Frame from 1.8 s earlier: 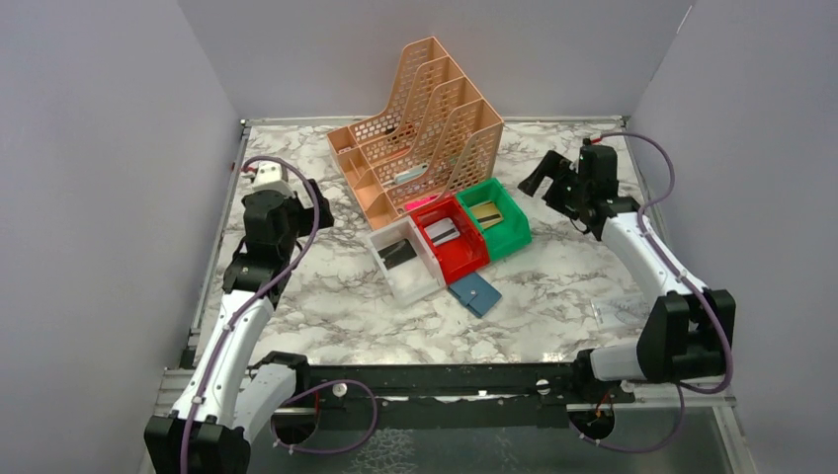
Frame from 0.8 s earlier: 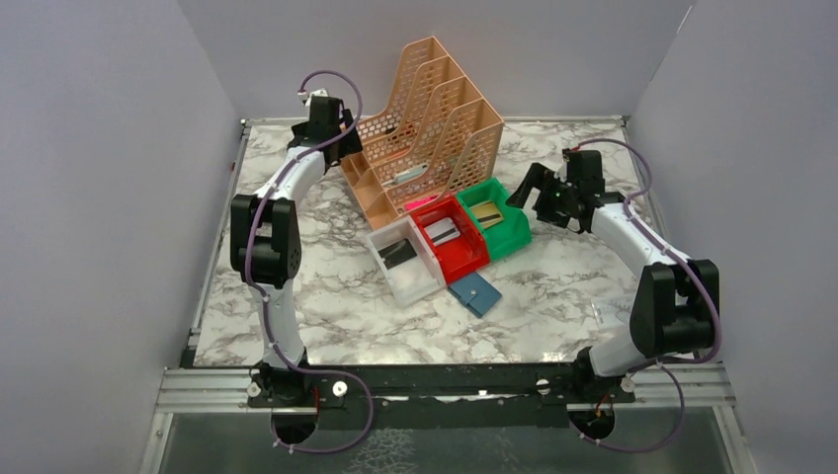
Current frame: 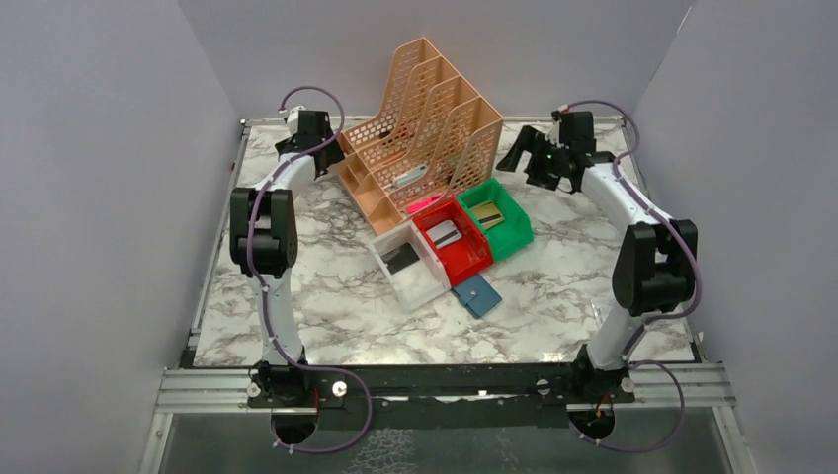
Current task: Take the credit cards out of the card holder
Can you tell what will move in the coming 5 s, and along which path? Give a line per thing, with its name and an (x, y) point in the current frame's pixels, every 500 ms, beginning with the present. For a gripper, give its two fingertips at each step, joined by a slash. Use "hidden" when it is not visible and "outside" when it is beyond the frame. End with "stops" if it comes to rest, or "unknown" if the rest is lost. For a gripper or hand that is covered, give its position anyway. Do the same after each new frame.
orange mesh file organizer: (419, 136) (376, 140) (346, 147) (346, 147) (344, 145) (343, 143) (302, 139) (285, 138) stops
robot's left gripper: (299, 169)/(328, 155) (264, 202)/(293, 183) (237, 209)/(266, 186) (328, 156)/(364, 152) (386, 171)/(420, 180) (375, 155)/(408, 162) (330, 157)/(363, 159) (349, 152)/(383, 152) (353, 230)/(383, 227) (372, 261)/(398, 256) (384, 257)/(410, 251)
robot's right gripper: (497, 167)/(523, 179) (422, 152)/(451, 155) (407, 160)/(436, 160) (466, 170)/(502, 170) (522, 197)/(561, 205) (525, 227)/(563, 234) (515, 236)/(552, 242) (502, 242)/(539, 245) (469, 237)/(500, 231) (462, 243)/(492, 236) (461, 241)/(490, 236)

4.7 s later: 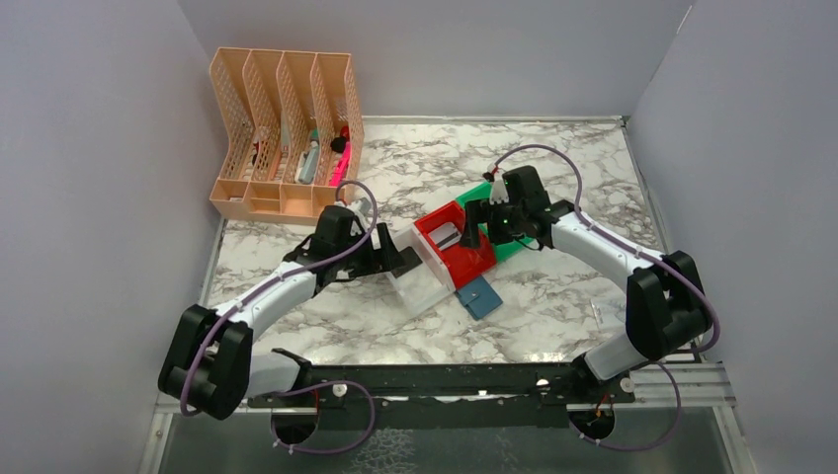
white bin with black card: (412, 270) (410, 238) (411, 226) (411, 224) (411, 224) (411, 224) (411, 224) (411, 224) (410, 223) (406, 221) (401, 218)
red bin with grey cards: (454, 244) (460, 230) (462, 224) (462, 223) (462, 223) (462, 223) (462, 223) (462, 223) (461, 222) (456, 220) (451, 218)
green bin with gold cards: (496, 220) (508, 223) (513, 221) (513, 220) (513, 220) (513, 220) (513, 220) (513, 220) (512, 220) (507, 219) (502, 219)
robot's left gripper: (381, 267)/(406, 262) (388, 233)/(414, 228) (393, 212)/(420, 208) (380, 202)/(412, 199) (345, 230)/(379, 225) (355, 253)/(385, 249) (402, 293)/(430, 299) (422, 293)/(448, 301) (443, 287)/(470, 298) (429, 266)/(458, 276) (431, 270)/(460, 281)
robot's right gripper: (460, 243)/(489, 237) (460, 238)/(489, 236) (459, 230)/(490, 231) (479, 222)/(512, 223) (482, 286)/(507, 288) (486, 295)/(497, 295) (474, 317)/(484, 315) (488, 295)/(506, 299) (492, 297)/(508, 303) (518, 229)/(545, 242) (505, 228)/(535, 238)

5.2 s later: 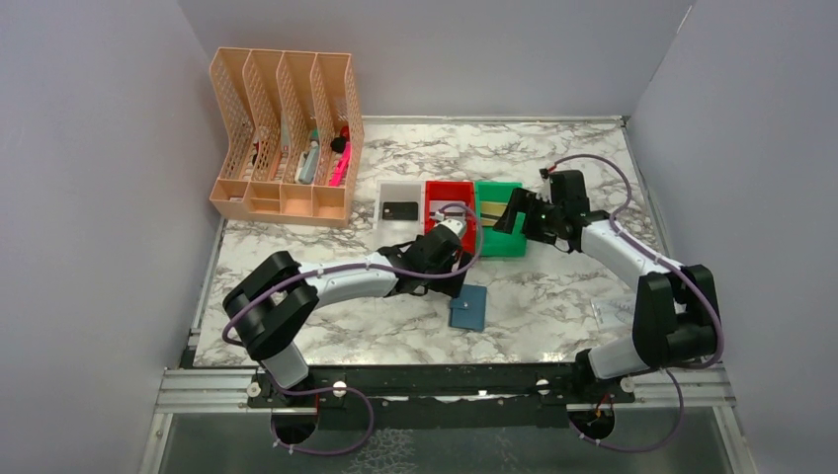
robot's left gripper: (432, 275)/(461, 286) (449, 292)/(471, 305) (459, 299)/(478, 311) (461, 300)/(470, 306) (465, 301)/(468, 303) (454, 299)/(467, 306) (441, 293)/(459, 303) (432, 291)/(447, 298) (437, 294)/(444, 297) (436, 288)/(436, 288) (456, 299)/(456, 299)
robot's right gripper: (495, 227)/(523, 234) (510, 230)/(540, 238) (497, 281)/(517, 291) (490, 292)/(505, 302) (488, 296)/(501, 306) (489, 296)/(503, 305) (489, 294)/(504, 304) (489, 293)/(504, 303) (489, 291)/(504, 301) stops

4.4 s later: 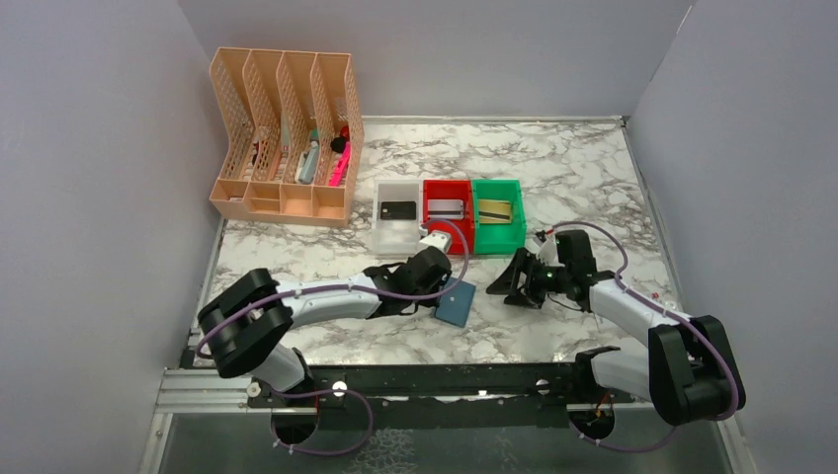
blue card holder: (454, 302) (459, 308) (462, 311) (456, 310) (446, 310) (440, 310) (439, 311) (440, 312) (443, 311) (448, 311) (451, 312)
robot's left gripper: (437, 292)/(437, 292) (452, 295)/(452, 295) (450, 293)/(450, 293) (420, 300)/(420, 300) (415, 302)/(415, 302) (396, 301)/(411, 303) (419, 291)/(428, 293) (419, 304)/(421, 304) (419, 310)/(419, 310) (423, 308)/(423, 308) (435, 299)/(446, 301)
robot's right gripper: (488, 290)/(504, 299) (488, 288)/(504, 297) (489, 285)/(504, 293) (468, 293)/(478, 294) (433, 302)/(443, 301) (422, 313)/(433, 311) (423, 312)/(433, 311) (423, 311)/(433, 310) (422, 300)/(436, 299) (457, 305)/(470, 304) (457, 301)/(469, 300)

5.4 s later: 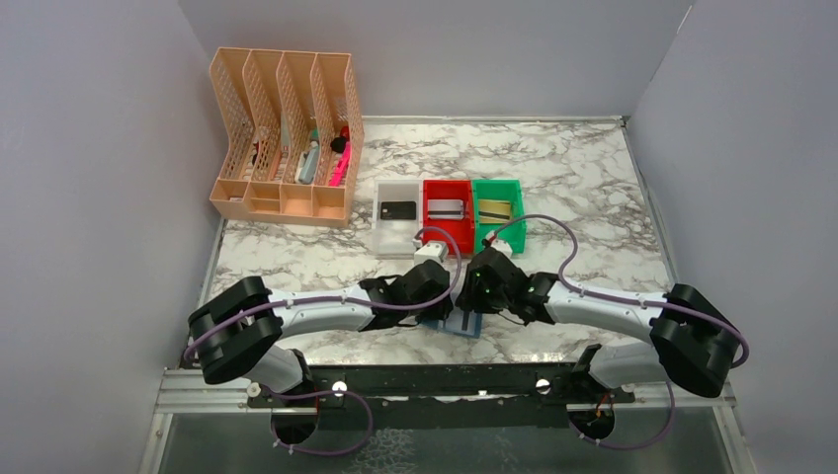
blue card holder: (452, 312) (449, 312) (445, 311) (439, 308) (433, 305) stops
grey credit card with black stripe: (461, 314) (459, 313) (456, 311) (451, 308) (445, 304) (443, 304) (442, 304) (440, 304) (438, 304) (436, 304) (431, 304)
robot's left gripper: (441, 305)/(452, 306) (440, 311)/(449, 312) (444, 313)/(451, 314) (438, 308)/(444, 308) (432, 303)/(437, 302) (433, 303)/(433, 303) (429, 304)/(429, 304) (426, 305)/(426, 305) stops
robot's right gripper: (458, 302)/(470, 302) (462, 306)/(474, 307) (466, 311)/(472, 312) (459, 304)/(464, 305) (455, 301)/(460, 302) (454, 301)/(461, 302) (448, 299)/(457, 300) (447, 303)/(455, 303) (445, 290)/(454, 290) (439, 302)/(448, 302) (435, 299)/(443, 300)

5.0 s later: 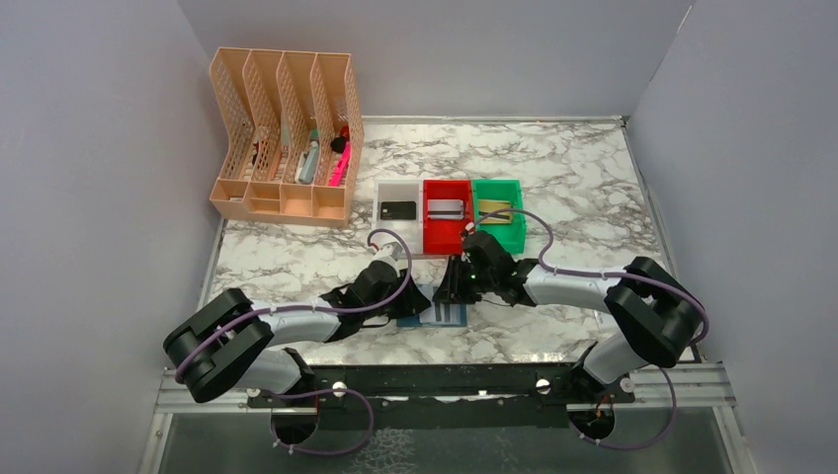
grey credit card with black stripe: (431, 304) (431, 304) (427, 304) (428, 304) (427, 302) (419, 296) (414, 287) (421, 277) (434, 273) (441, 270) (446, 271)
robot's left gripper: (421, 304)/(429, 303) (422, 303)/(423, 303) (417, 303)/(421, 302) (421, 302)/(427, 301) (424, 305)/(426, 304) (422, 300)/(422, 300) (413, 286)/(413, 286) (419, 277)/(419, 277) (431, 270)/(431, 270) (436, 272)/(436, 272) (441, 270)/(441, 270)
robot's right gripper: (435, 299)/(443, 300) (436, 298)/(443, 299) (436, 298)/(443, 299) (434, 298)/(441, 299) (434, 298)/(441, 300) (439, 296)/(446, 298) (458, 272)/(478, 276) (490, 254)/(521, 262) (470, 267)/(485, 273) (463, 278)/(467, 281) (456, 277)/(458, 279)

